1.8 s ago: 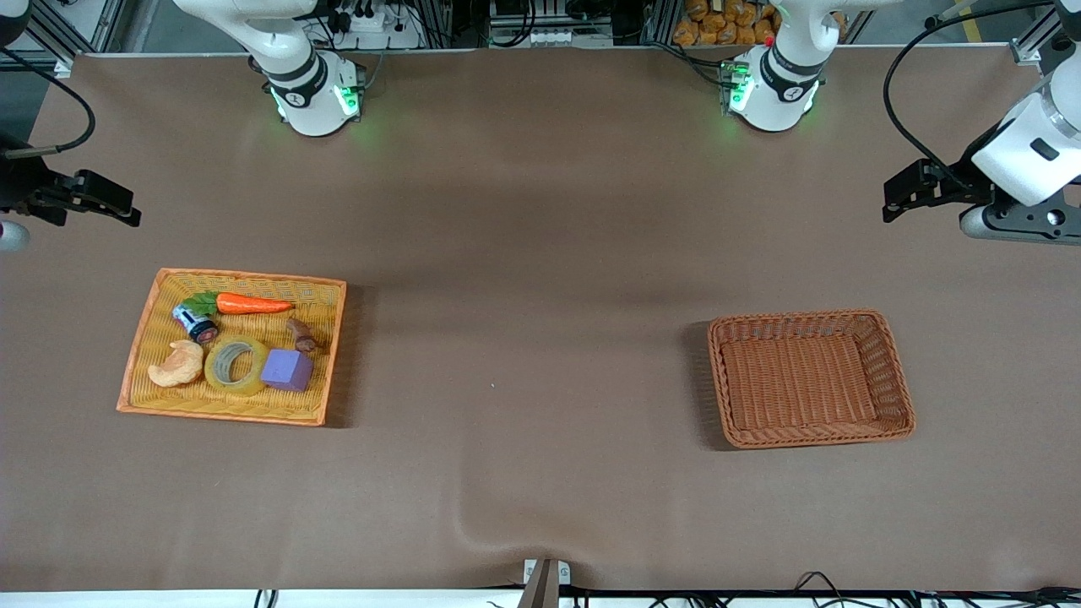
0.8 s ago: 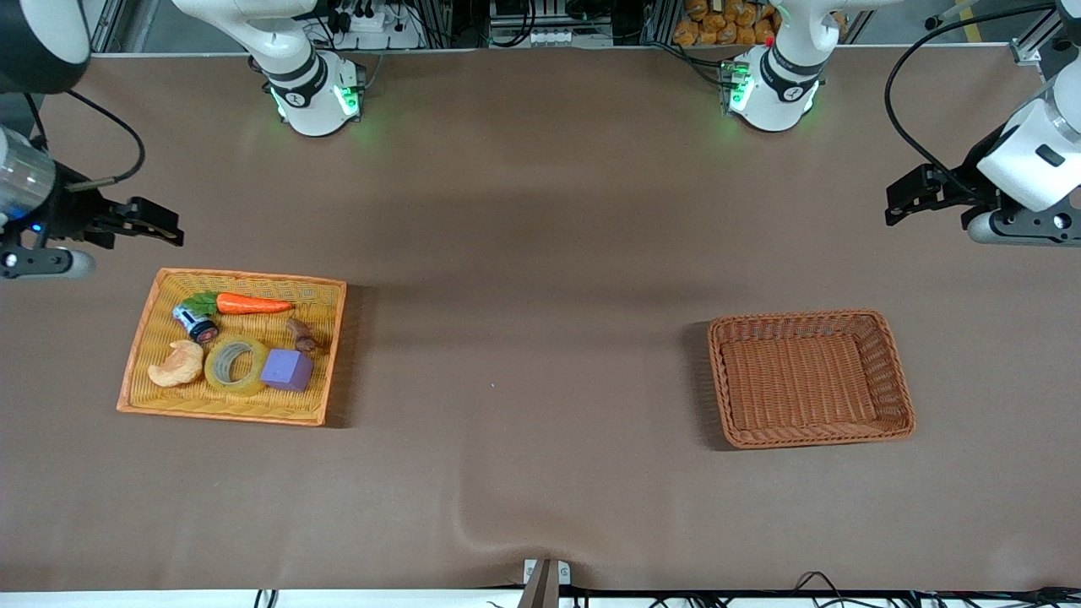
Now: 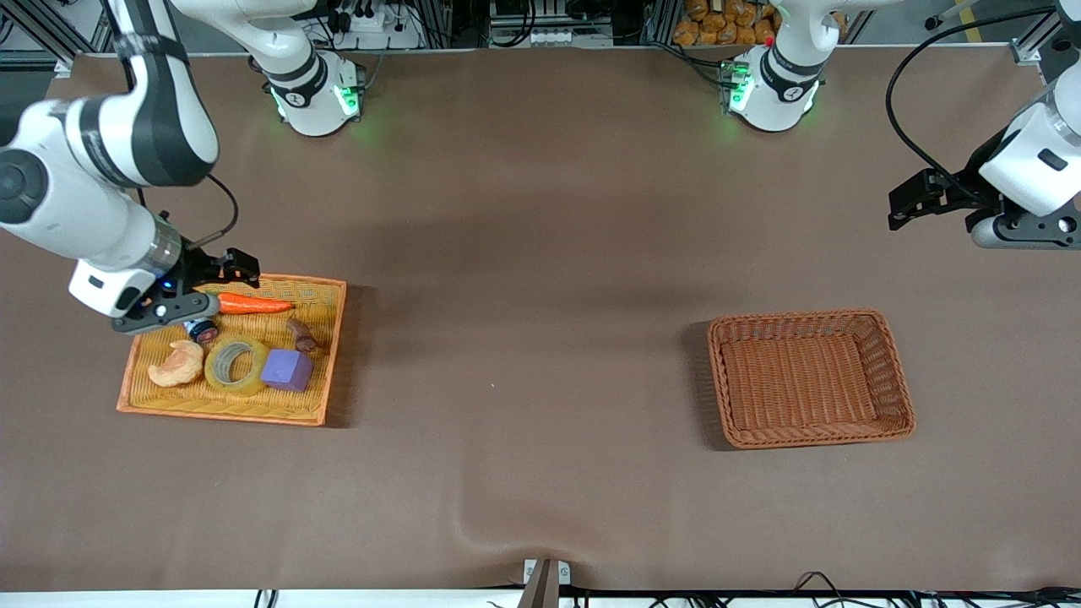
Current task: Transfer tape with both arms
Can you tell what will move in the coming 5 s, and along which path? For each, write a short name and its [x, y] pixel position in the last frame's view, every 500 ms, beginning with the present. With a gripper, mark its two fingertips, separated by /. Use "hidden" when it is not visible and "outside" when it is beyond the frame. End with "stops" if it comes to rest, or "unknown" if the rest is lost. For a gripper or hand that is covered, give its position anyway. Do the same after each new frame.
yellow tape roll: [237, 365] [237, 365] [237, 365] [236, 364] [232, 357] [296, 339] [459, 313] [536, 333] [568, 338] stops
robot's left gripper: [893, 225]/[964, 226] [893, 226]/[963, 227] [883, 238]/[951, 239] [859, 279]/[921, 279] [818, 300]/[873, 297] [733, 311]/[783, 301] [695, 353]/[735, 332] [693, 384]/[730, 358] [672, 376]/[712, 354] [666, 375]/[706, 353] [606, 343]/[646, 322]
robot's right gripper: [199, 298]/[252, 283] [206, 342]/[250, 315] [226, 367]/[263, 337] [236, 354]/[253, 340] [229, 337]/[237, 330] [278, 329]/[287, 321] [477, 296]/[489, 291] [571, 329]/[582, 326] [581, 331]/[595, 328] [520, 320]/[571, 311] [321, 315]/[380, 302]

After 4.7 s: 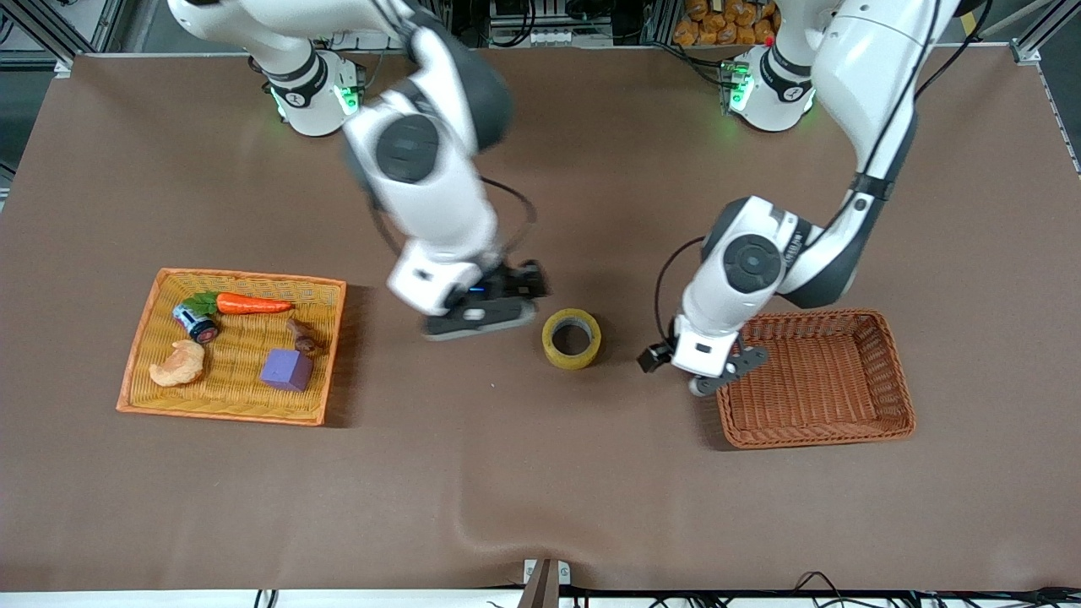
yellow tape roll: [571, 338] [571, 338] [571, 338] [574, 342] [593, 356] [635, 381] [776, 408] [801, 389] [820, 366] [813, 360] [811, 358]
robot's left gripper: [651, 368]/[691, 346] [587, 330]/[628, 310] [578, 329]/[617, 309] [586, 339]/[611, 324] [591, 347]/[600, 341] [645, 370]/[653, 362] [781, 393]/[786, 382] [812, 375]/[818, 366] [834, 353]/[842, 345] [821, 350]/[828, 342] [809, 360]/[832, 336]
robot's right gripper: [473, 319]/[531, 307] [263, 292]/[321, 282] [113, 227]/[180, 226] [73, 225]/[141, 229] [71, 228]/[141, 227] [71, 232]/[140, 227] [65, 232]/[133, 229] [50, 230]/[119, 228] [21, 227]/[91, 227] stops

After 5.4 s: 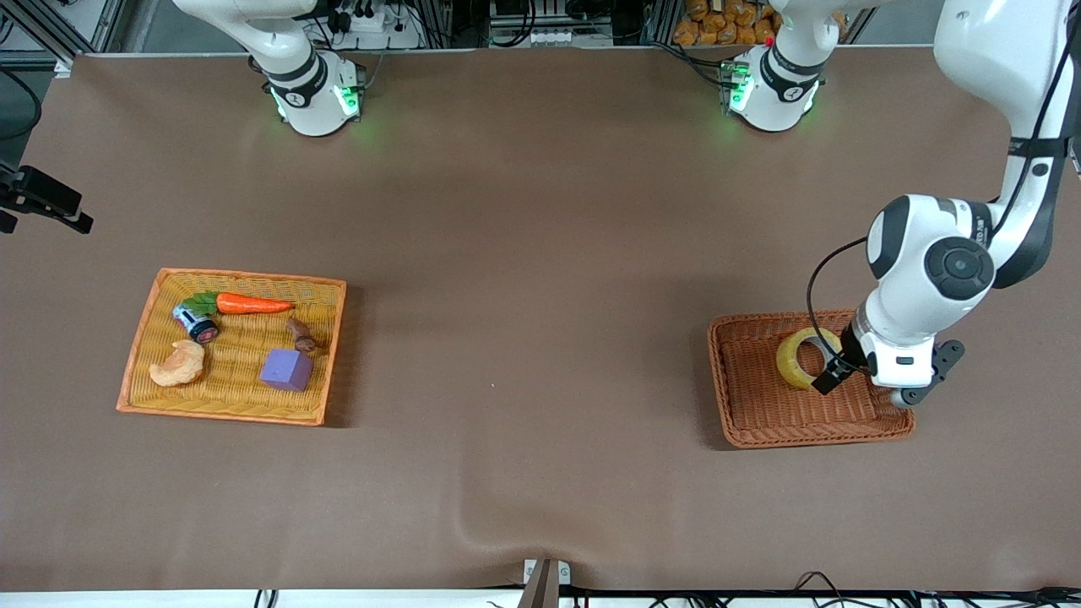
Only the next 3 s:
robot's left gripper: [821, 387]/[853, 353] [845, 375]/[892, 351] [874, 284]/[935, 273] [873, 248]/[937, 244] [884, 204]/[957, 211] [901, 195]/[976, 201] [916, 190]/[992, 195]

